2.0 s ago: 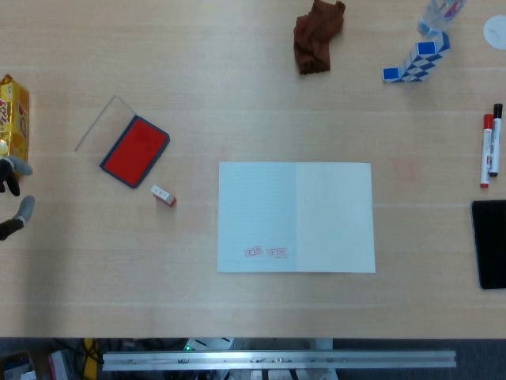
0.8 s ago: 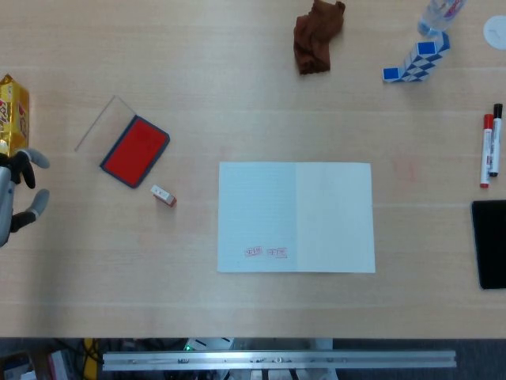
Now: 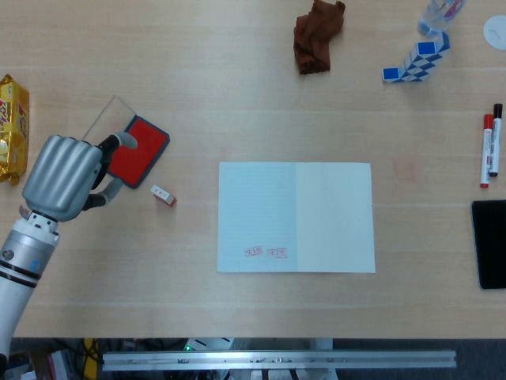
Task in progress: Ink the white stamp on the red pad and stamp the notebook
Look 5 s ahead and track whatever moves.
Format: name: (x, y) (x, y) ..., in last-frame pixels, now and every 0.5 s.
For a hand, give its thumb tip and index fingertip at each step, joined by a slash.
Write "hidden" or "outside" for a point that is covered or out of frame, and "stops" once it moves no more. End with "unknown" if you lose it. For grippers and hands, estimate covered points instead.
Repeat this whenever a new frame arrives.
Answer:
white stamp: (164, 196) (164, 196) (164, 196) (164, 196) (164, 196) (164, 196) (164, 196) (164, 196) (164, 196) (163, 193) (154, 178)
silver five-fingered robot hand: (119, 181)/(134, 145) (142, 185)/(164, 151) (148, 199)/(168, 172) (156, 203)/(175, 179) (159, 203)/(177, 182) (160, 202)/(174, 184) (160, 202)/(172, 186) (160, 200)/(169, 188) (160, 200)/(169, 188) (158, 197)/(168, 184) (148, 181)/(160, 168)

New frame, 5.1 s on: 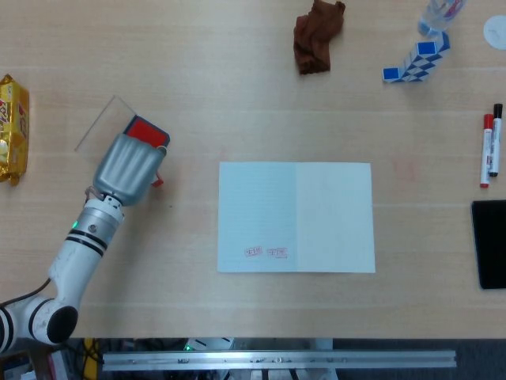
white stamp: (152, 175) (136, 159) (135, 154) (137, 153) (144, 154) (193, 177) hidden hidden hidden hidden hidden
silver five-fingered robot hand: (146, 178)/(158, 165) (130, 163)/(143, 150) (128, 158)/(142, 146) (130, 157)/(144, 145) (138, 157)/(152, 145) (185, 179)/(202, 168) (221, 205)/(241, 197) (238, 225)/(259, 221) (237, 228)/(256, 227) stops

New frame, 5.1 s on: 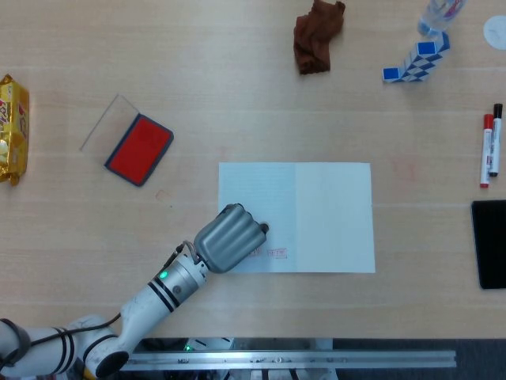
silver five-fingered robot hand: (237, 231)/(256, 230) (238, 231)/(257, 230) (234, 222)/(255, 220) (234, 209)/(254, 207) (237, 208)/(256, 206) (239, 207)/(259, 206) (239, 205)/(259, 203) (239, 196)/(259, 194) (238, 184)/(258, 183) stops

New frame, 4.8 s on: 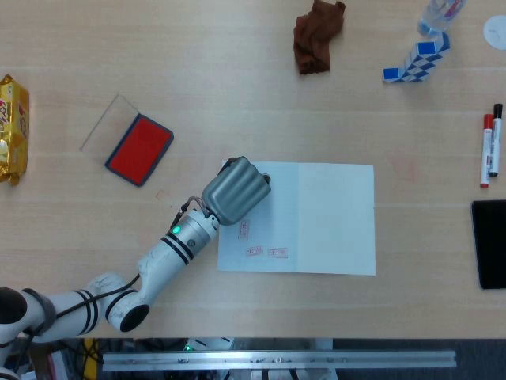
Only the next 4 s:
silver five-fingered robot hand: (238, 184)/(258, 182) (236, 183)/(256, 181) (211, 177)/(231, 175) (185, 191)/(205, 188) (183, 188)/(203, 186) (187, 191)/(206, 188) (186, 192)/(208, 188) (174, 192)/(204, 170) (152, 176)/(181, 141)

